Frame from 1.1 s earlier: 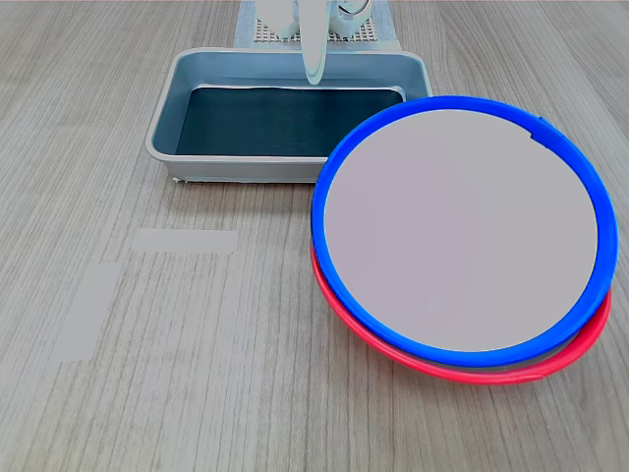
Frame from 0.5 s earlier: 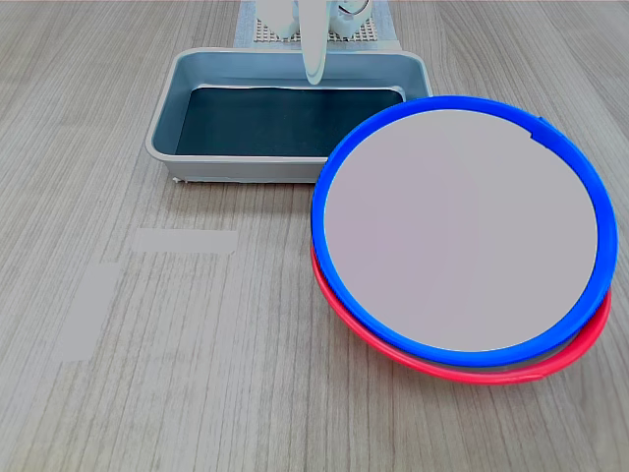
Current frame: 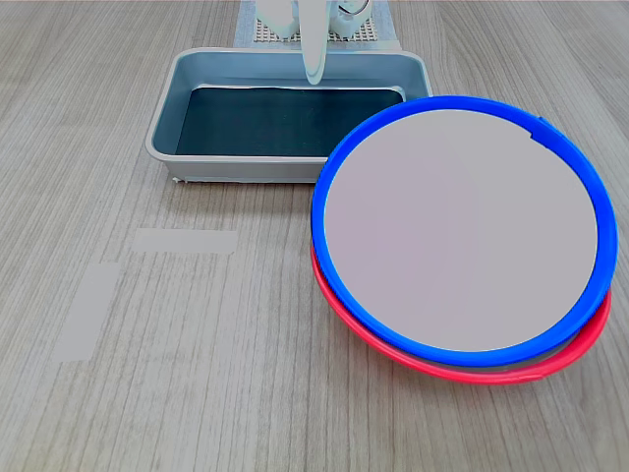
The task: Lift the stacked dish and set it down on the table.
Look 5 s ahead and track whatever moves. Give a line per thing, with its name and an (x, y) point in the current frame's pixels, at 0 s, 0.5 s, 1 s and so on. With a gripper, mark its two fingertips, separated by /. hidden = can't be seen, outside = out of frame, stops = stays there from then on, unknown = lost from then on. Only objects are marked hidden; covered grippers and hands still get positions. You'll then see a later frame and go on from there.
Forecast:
blue-rimmed white bowl: (464, 231) (464, 231) (464, 231) (473, 228) (483, 224) (462, 201) (307, 153) (147, 235) (151, 258) stops
red-rimmed white bowl: (461, 268) (461, 268) (461, 268) (469, 264) (478, 260) (472, 271) stops
white robot gripper: (313, 76)/(314, 84) (313, 76)/(314, 84) (368, 35)/(367, 42) (399, 86)/(390, 87) (429, 136)/(413, 132) (410, 105)/(397, 104) (279, 54)/(281, 59) (156, 138)/(166, 135) (159, 167)/(168, 162) (179, 127)/(185, 122) (207, 73)/(211, 72)

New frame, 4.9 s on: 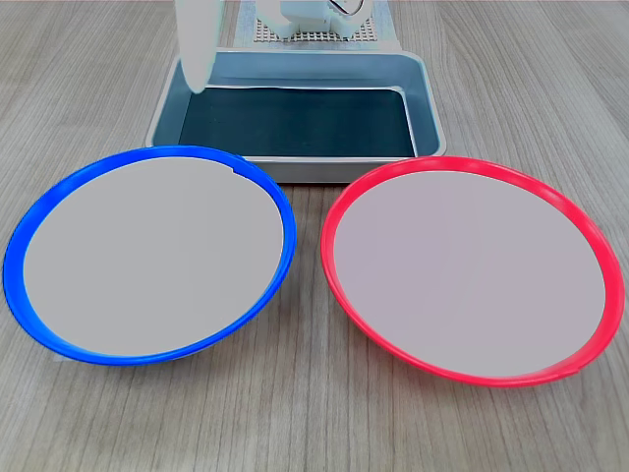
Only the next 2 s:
white robot gripper: (196, 91)/(200, 87) (253, 73)/(256, 75) (307, 74)/(308, 79) (323, 76)/(324, 83) (323, 76)/(324, 83)

